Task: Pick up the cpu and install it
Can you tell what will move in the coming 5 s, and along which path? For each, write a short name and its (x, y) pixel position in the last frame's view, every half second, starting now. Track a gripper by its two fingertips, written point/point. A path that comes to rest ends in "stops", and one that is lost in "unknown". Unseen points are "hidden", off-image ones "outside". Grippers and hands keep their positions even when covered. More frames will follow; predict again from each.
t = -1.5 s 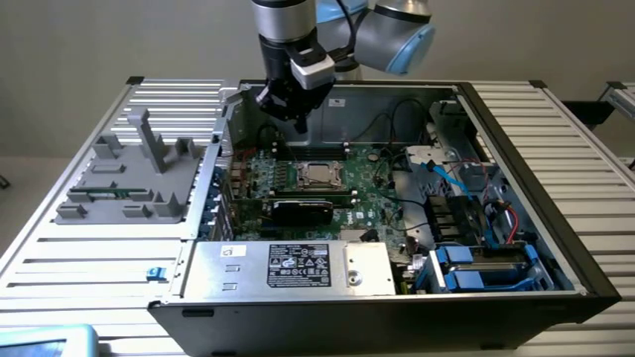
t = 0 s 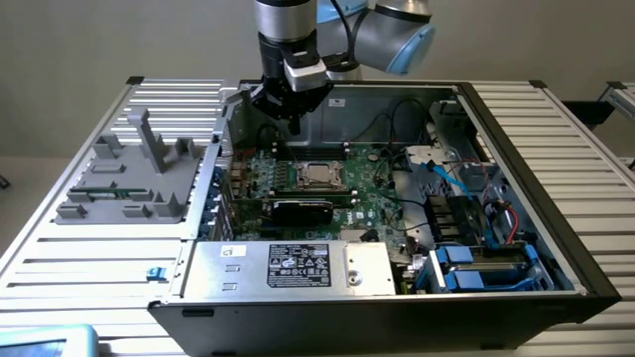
gripper: (294, 132)/(295, 132) (294, 132)/(295, 132) (292, 132)/(292, 132) (288, 133)/(289, 133) (286, 134)/(287, 134) (286, 135)/(287, 134) (285, 135)/(286, 134) (283, 135)/(284, 135) stops

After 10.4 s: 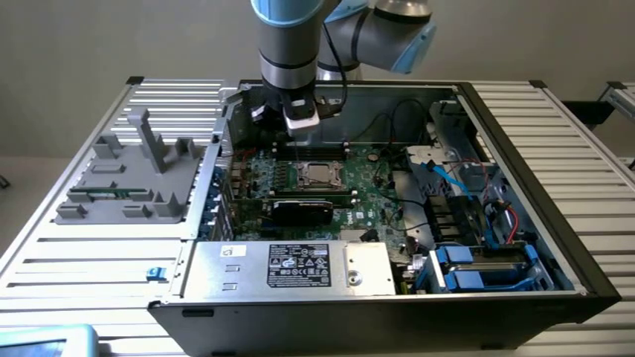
gripper: (289, 138)/(290, 138) (293, 138)/(294, 137) (296, 137)/(296, 137) (296, 137)/(297, 137) (296, 137)/(297, 137) (296, 137)/(297, 137) (298, 137)/(299, 137) (301, 138)/(302, 138) (304, 138)/(305, 138) stops

